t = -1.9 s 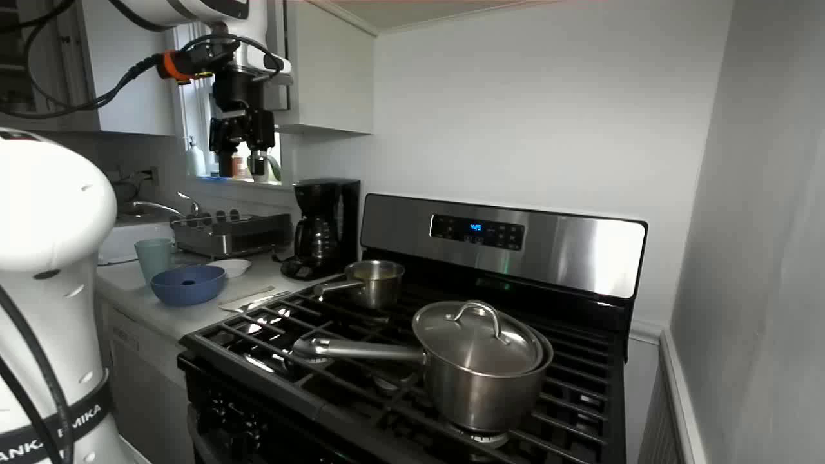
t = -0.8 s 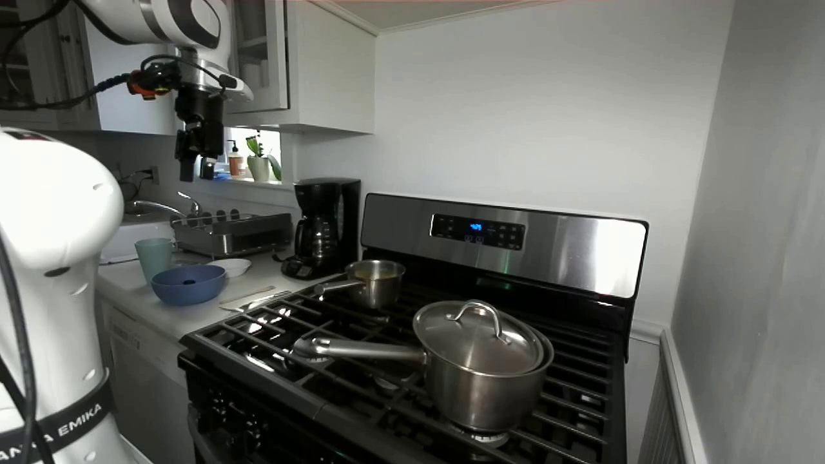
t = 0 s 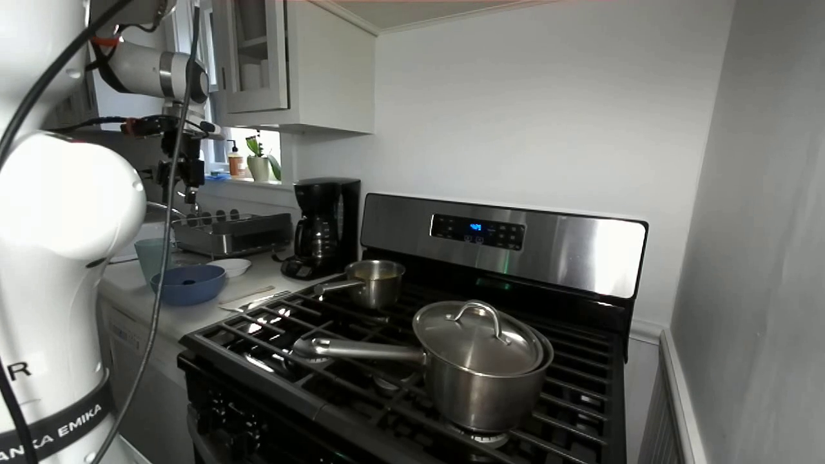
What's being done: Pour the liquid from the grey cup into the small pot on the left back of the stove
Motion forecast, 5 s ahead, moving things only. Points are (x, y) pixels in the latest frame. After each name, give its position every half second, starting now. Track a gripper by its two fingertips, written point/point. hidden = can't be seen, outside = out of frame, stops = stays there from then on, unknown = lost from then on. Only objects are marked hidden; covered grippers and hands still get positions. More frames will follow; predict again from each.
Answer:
pale grey-green cup: (155, 262) (155, 262) (155, 262) (155, 262) (155, 262) (156, 261) (159, 254) (159, 237) (158, 222) (157, 210) (156, 198)
gripper: (190, 204)/(170, 204) (191, 211)/(169, 212) (196, 217)/(174, 220) (190, 230)/(165, 231) (194, 237)/(167, 237) (190, 248)/(170, 246) (178, 250)/(173, 249) (168, 235)/(167, 235) (169, 195)/(168, 195) (156, 177)/(155, 178) (157, 175)/(156, 176)

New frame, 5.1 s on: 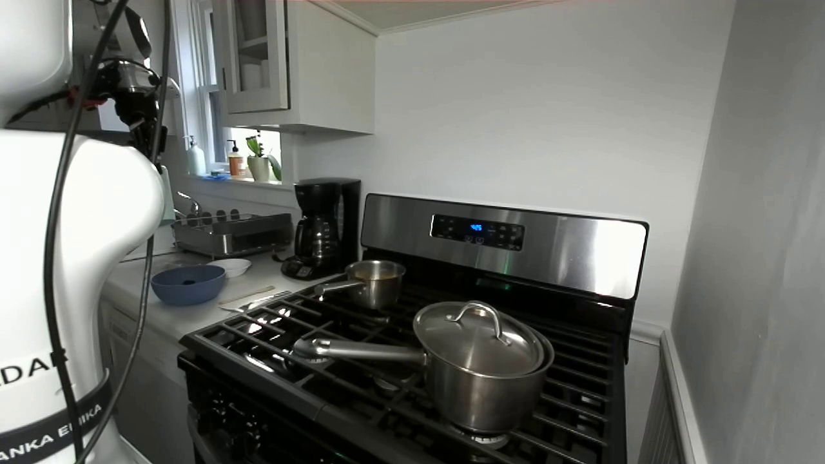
pale grey-green cup: (156, 195) (183, 165) (234, 167) (264, 180) (273, 180) (321, 179) (368, 183) (412, 184) (407, 183) stops
gripper: (158, 174)/(157, 174) (189, 141)/(188, 141) (245, 144)/(244, 144) (270, 157)/(269, 158) (280, 157)/(279, 158) (329, 155)/(328, 155) (379, 161)/(377, 162) (411, 159)/(410, 160) (396, 158)/(396, 160) stops

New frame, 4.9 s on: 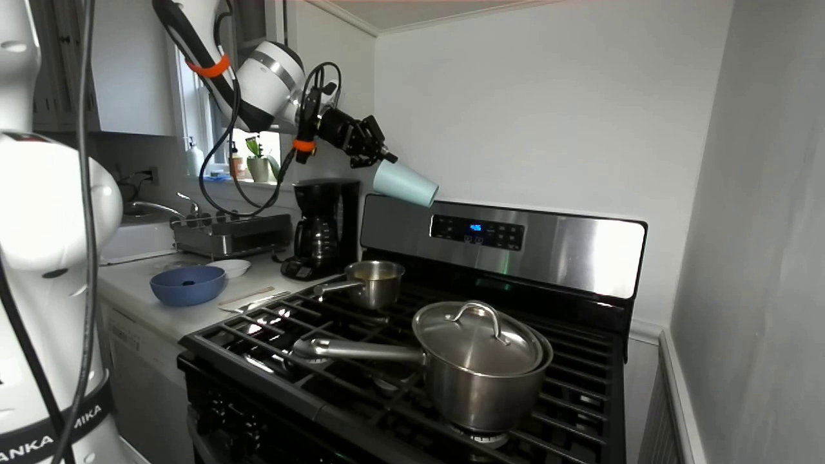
pale grey-green cup: (405, 184) (411, 165) (408, 150) (407, 148) (406, 148) (398, 151) (378, 169) (359, 186) (313, 200) (255, 213) (239, 215)
gripper: (395, 160)/(394, 162) (394, 145)/(394, 147) (387, 133)/(387, 135) (383, 138)/(384, 140) (381, 136)/(382, 137) (383, 143)/(383, 145) (384, 143)/(384, 144) (359, 161)/(359, 162) (308, 180)/(307, 181) (250, 193)/(249, 193) (249, 194)/(247, 194)

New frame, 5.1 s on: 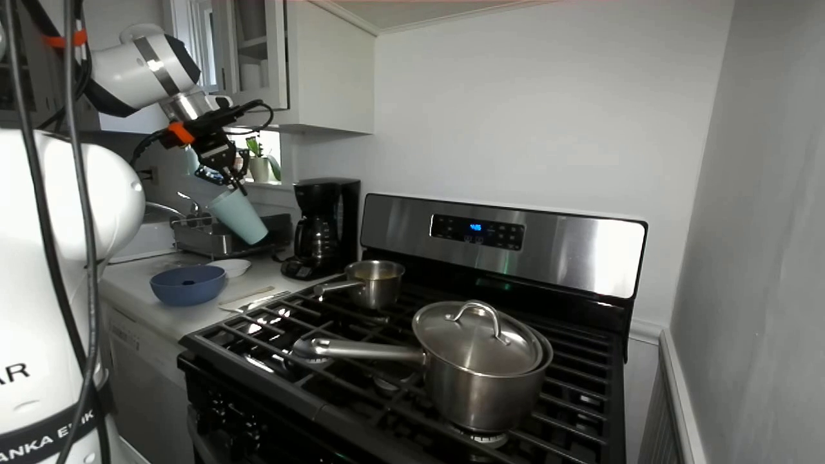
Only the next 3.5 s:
pale grey-green cup: (239, 215) (197, 216) (184, 228) (172, 240) (163, 251) (165, 257) stops
gripper: (246, 194)/(244, 195) (208, 199)/(206, 199) (187, 220)/(185, 220) (180, 231)/(178, 231) (183, 242)/(181, 242) (189, 247)/(176, 246) (175, 220)/(144, 221) (166, 200)/(129, 207)

